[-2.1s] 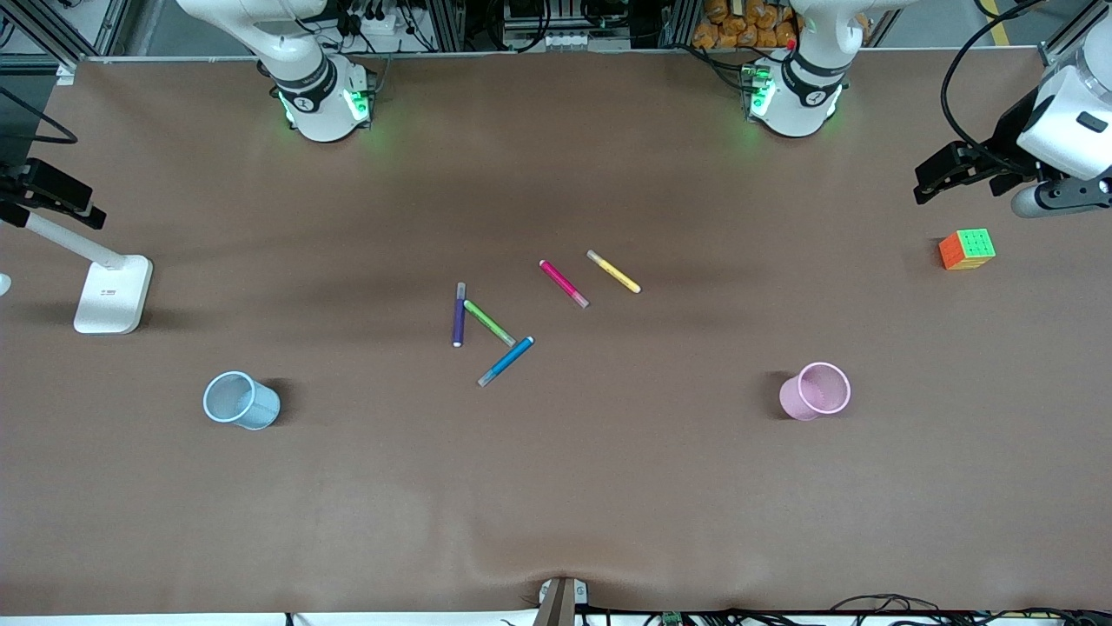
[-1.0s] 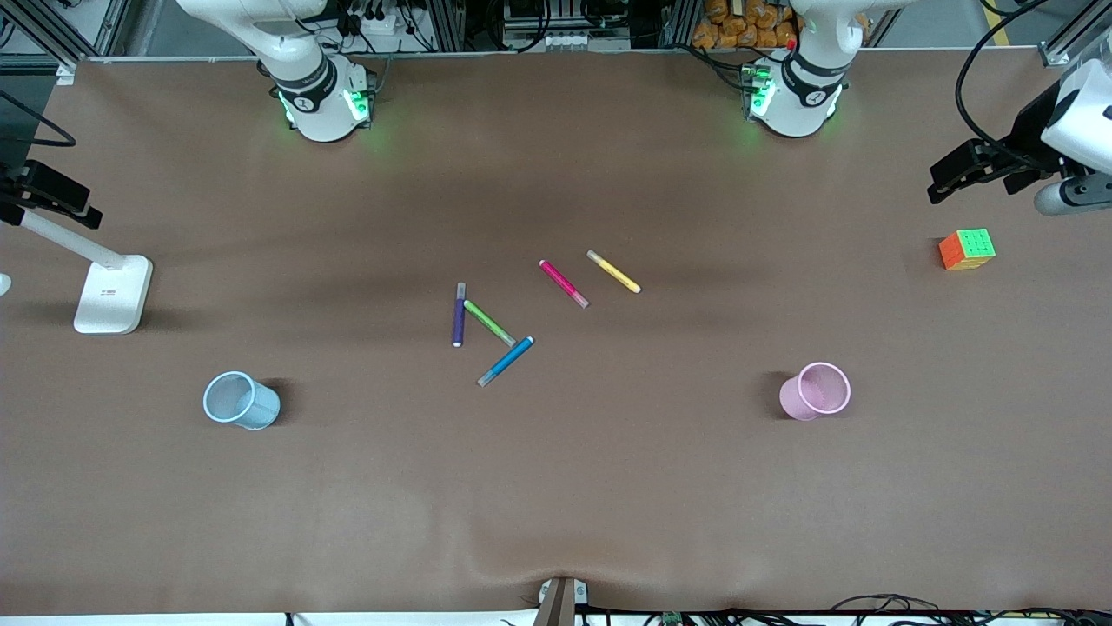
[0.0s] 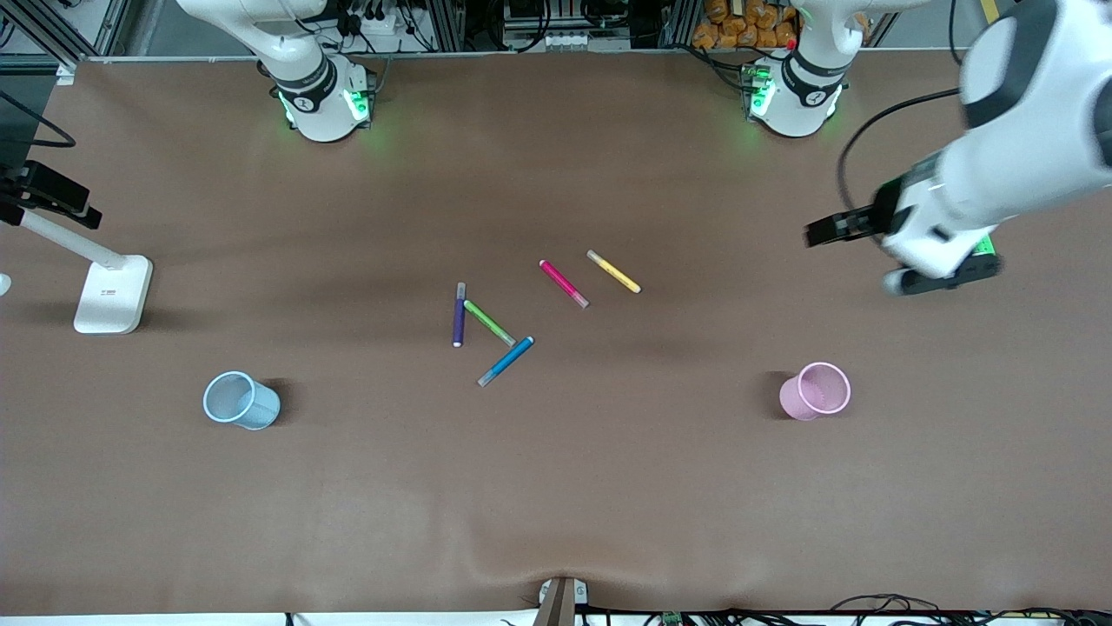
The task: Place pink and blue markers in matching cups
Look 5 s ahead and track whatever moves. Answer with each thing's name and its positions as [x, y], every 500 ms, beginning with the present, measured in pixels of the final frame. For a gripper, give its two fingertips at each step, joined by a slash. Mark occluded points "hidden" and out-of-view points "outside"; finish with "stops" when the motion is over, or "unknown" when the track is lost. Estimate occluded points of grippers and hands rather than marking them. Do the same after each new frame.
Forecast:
pink marker: [563, 283] [563, 283] [563, 283] [563, 283] [563, 283] [563, 283] [563, 283] [563, 283] [559, 287] [577, 296] [603, 307]
robot's left gripper: [808, 244]/[865, 231] [706, 281]/[755, 257] [625, 305]/[664, 273] [583, 319]/[613, 285] [572, 320]/[597, 291] [572, 314]/[591, 293] [567, 311]/[584, 291] [570, 309]/[586, 291] [574, 306]/[579, 299] [575, 313]/[580, 307] [614, 324]/[618, 317]
robot's right gripper: [25, 219]/[97, 222] [25, 219]/[97, 222] [25, 219]/[97, 222] [25, 220]/[97, 223] [37, 229]/[107, 232] [88, 276]/[152, 279] [113, 293]/[173, 296] [135, 318]/[194, 319] [183, 326]/[233, 339] [241, 346]/[281, 377] [332, 363]/[361, 404]

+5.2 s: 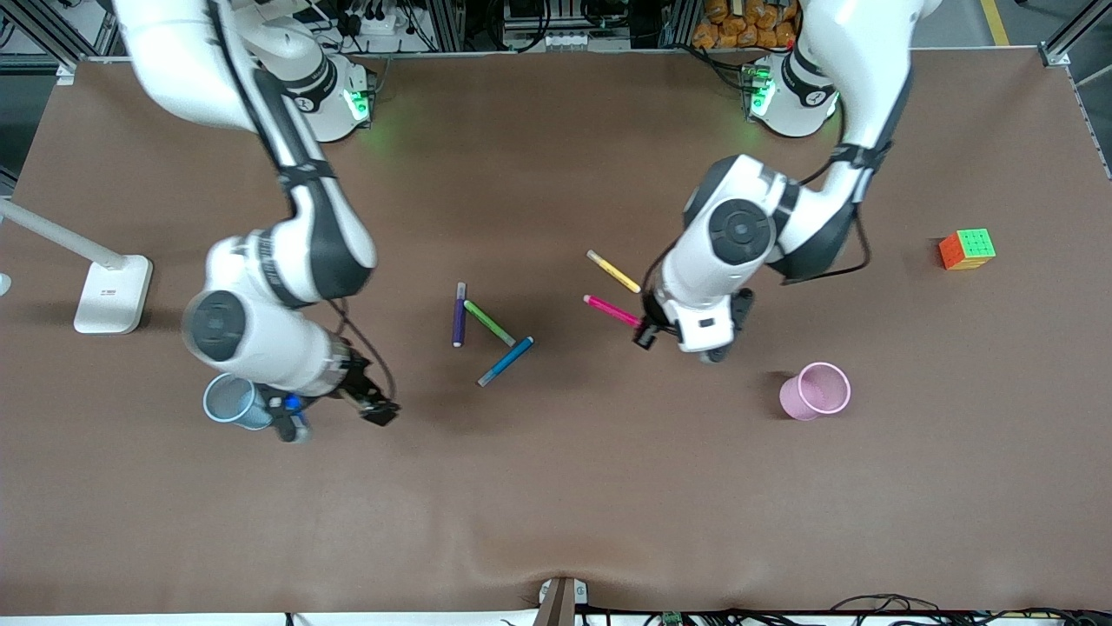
pink marker: [613, 311] [697, 317] [775, 314] hidden hidden hidden hidden hidden hidden hidden hidden
blue marker: [506, 362] [506, 362] [506, 362] [506, 362] [506, 362] [493, 369] [469, 382] [430, 390] [327, 383] [269, 384] hidden
robot's left gripper: [641, 331]/[646, 323] [726, 345]/[731, 337] [801, 344]/[809, 338] [837, 351]/[846, 346] [869, 362]/[881, 359] [893, 376]/[906, 372] [872, 408]/[883, 405] [880, 449]/[891, 445] [862, 449]/[871, 444] [851, 438]/[860, 433] [849, 431]/[857, 425]
robot's right gripper: [367, 366]/[394, 408] [445, 371]/[465, 403] [470, 373]/[488, 398] [473, 372]/[489, 393] [477, 370]/[490, 388] [481, 377]/[486, 383] [459, 396]/[464, 403] [404, 416]/[410, 423] [291, 414]/[299, 419] [207, 432]/[218, 436] [198, 458]/[209, 461]

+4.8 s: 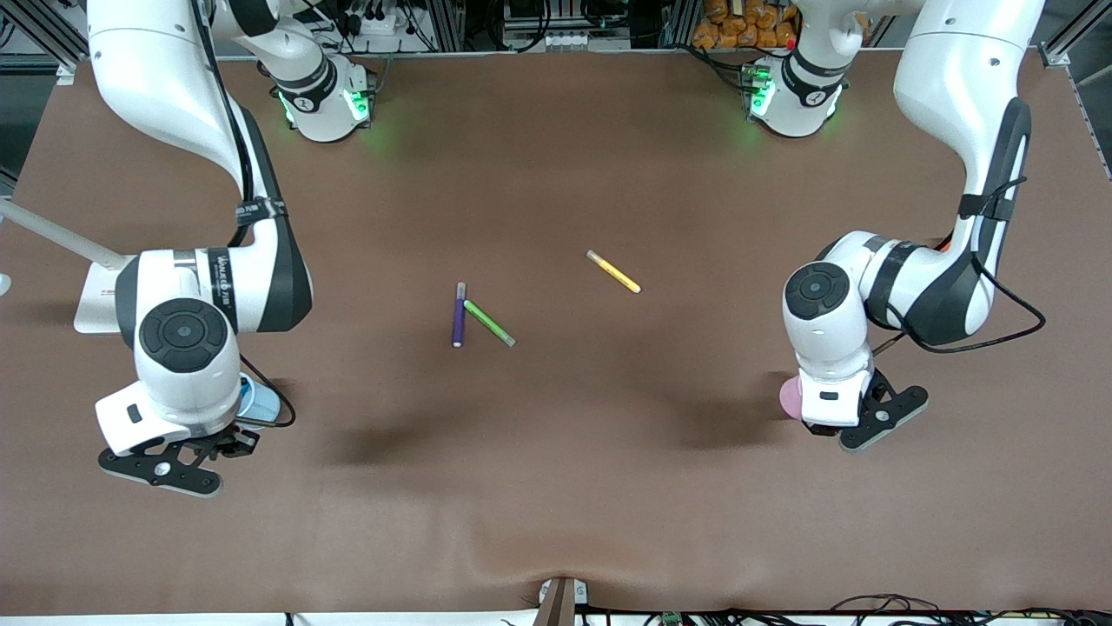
robot's left gripper: [850, 433]/[858, 427] [848, 430]/[857, 423] [845, 437]/[882, 407] [843, 432]/[886, 396] [860, 393]/[906, 356] [880, 341]/[933, 306] [926, 267]/[993, 244] [946, 205]/[1023, 192] [949, 176]/[1027, 164] [934, 170]/[1009, 159] [930, 173]/[1005, 163]
robot's right gripper: [200, 451]/[211, 454] [187, 458]/[198, 460] [180, 460]/[190, 462] [194, 452]/[204, 454] [199, 445]/[215, 449] [175, 439]/[230, 453] [144, 453]/[208, 467] [144, 449]/[210, 461] [151, 439]/[219, 445] [153, 385]/[212, 393] [74, 315]/[140, 324]

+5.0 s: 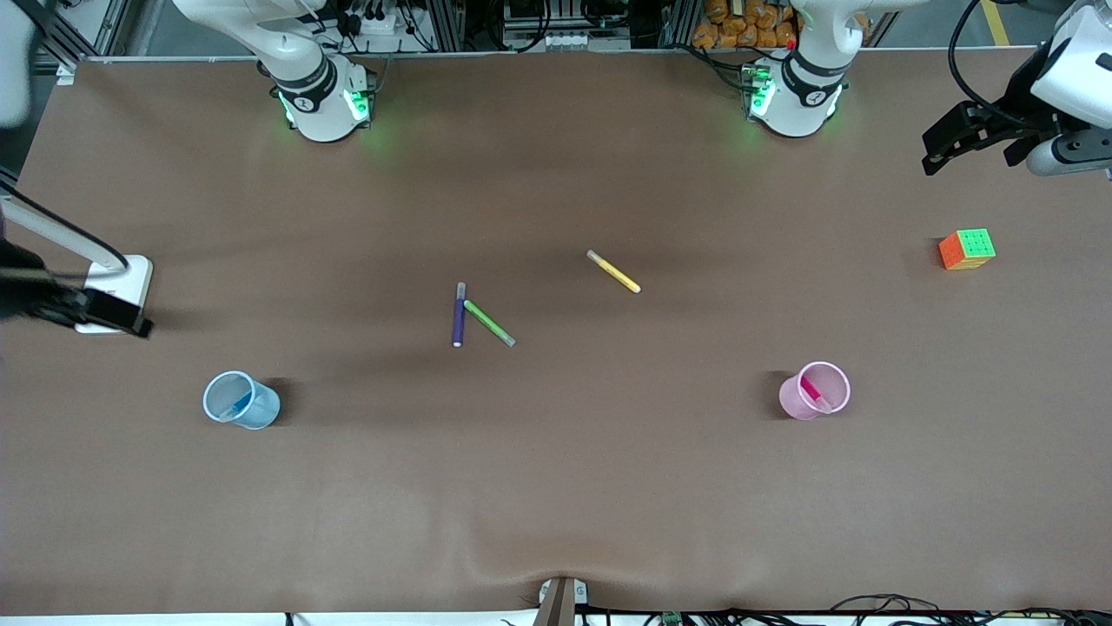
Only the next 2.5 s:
robot's right gripper: [80, 320]/[146, 329] [24, 278]/[92, 286] [25, 243]/[91, 251] [58, 223]/[125, 228] [49, 218]/[118, 224] [50, 218]/[119, 224]

